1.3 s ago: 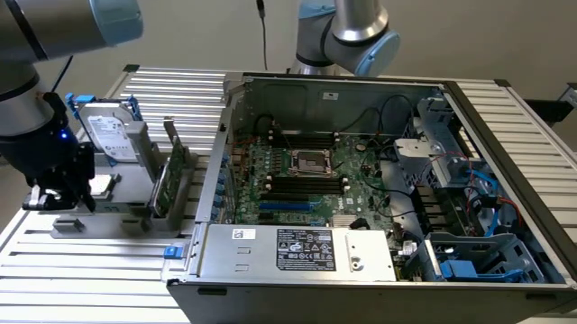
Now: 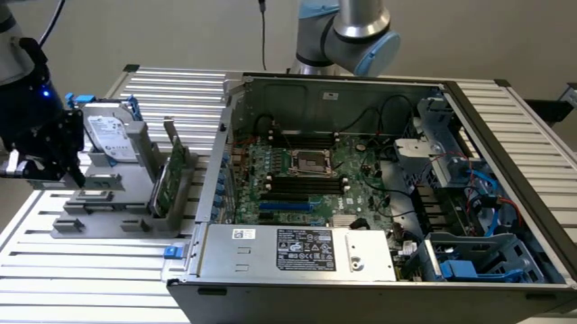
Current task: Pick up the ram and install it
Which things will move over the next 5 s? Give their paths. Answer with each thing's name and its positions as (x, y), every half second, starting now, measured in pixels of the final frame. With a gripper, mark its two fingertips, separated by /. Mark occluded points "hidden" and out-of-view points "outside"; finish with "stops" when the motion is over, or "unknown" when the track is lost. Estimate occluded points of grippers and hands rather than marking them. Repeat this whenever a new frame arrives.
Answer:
green RAM stick: (76, 183) (77, 173) (79, 164) (81, 155) (82, 146) (86, 139) (91, 132) (105, 127) (120, 123) (137, 120) (154, 117)
gripper: (76, 183)/(75, 185) (77, 172)/(75, 175) (80, 162)/(78, 164) (83, 153)/(82, 155) (86, 145)/(85, 148) (90, 138)/(88, 140) (95, 131)/(93, 133) (109, 126)/(107, 129) (125, 122)/(123, 124) (141, 119)/(139, 121) (157, 117)/(156, 119)

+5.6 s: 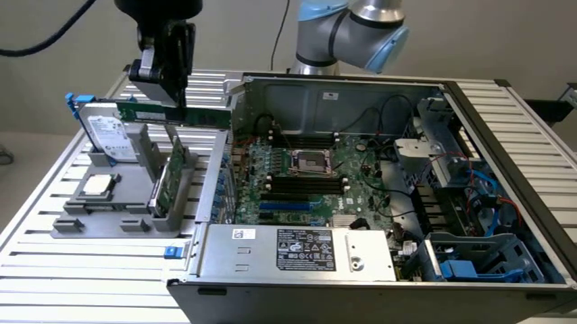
green RAM stick: (174, 114) (191, 114) (211, 112) (230, 112) (249, 112) (267, 112) (280, 108) (289, 103) (298, 99) (306, 97) (315, 96)
gripper: (178, 114)/(177, 116) (196, 113)/(195, 115) (214, 112)/(214, 114) (233, 112)/(232, 114) (251, 112)/(251, 114) (270, 112)/(270, 114) (285, 109)/(284, 111) (291, 102)/(291, 104) (299, 98)/(299, 99) (308, 97)/(308, 99) (316, 95)/(317, 97)

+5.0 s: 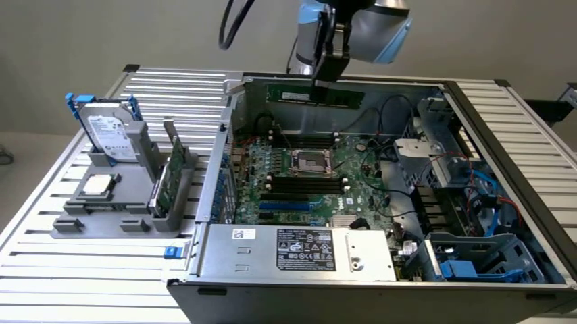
green RAM stick: (315, 96) (321, 96) (323, 97) (322, 100) (322, 103) (321, 105) (321, 108) (322, 110) stops
gripper: (316, 95)/(317, 97) (323, 94)/(324, 96) (325, 96)/(325, 98) (324, 99)/(324, 101) (322, 102)/(322, 103) (321, 104)/(321, 106) (322, 106)/(322, 108) (322, 109)/(322, 111) stops

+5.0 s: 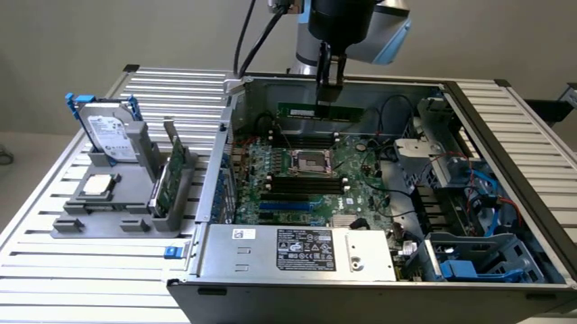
green RAM stick: (320, 112) (320, 112) (318, 114) (316, 120) (314, 127) (314, 134) (313, 141) (312, 146) (312, 150) (311, 154) (311, 158)
gripper: (321, 111)/(321, 113) (321, 111)/(321, 113) (319, 113)/(319, 115) (316, 120)/(316, 122) (315, 127)/(315, 129) (315, 134)/(315, 136) (314, 141)/(314, 143) (313, 146)/(313, 148) (313, 150)/(313, 152) (312, 154)/(312, 156) (311, 158)/(312, 160)

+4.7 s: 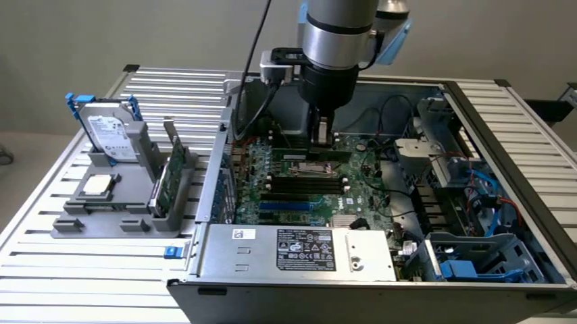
green RAM stick: (311, 156) (311, 160) (310, 163) (310, 167) (309, 171) (309, 174) (308, 177) stops
gripper: (312, 156)/(312, 158) (311, 159)/(311, 161) (311, 163)/(311, 165) (310, 167)/(310, 169) (310, 170)/(310, 172) (309, 173)/(309, 175) (309, 177)/(309, 179) stops

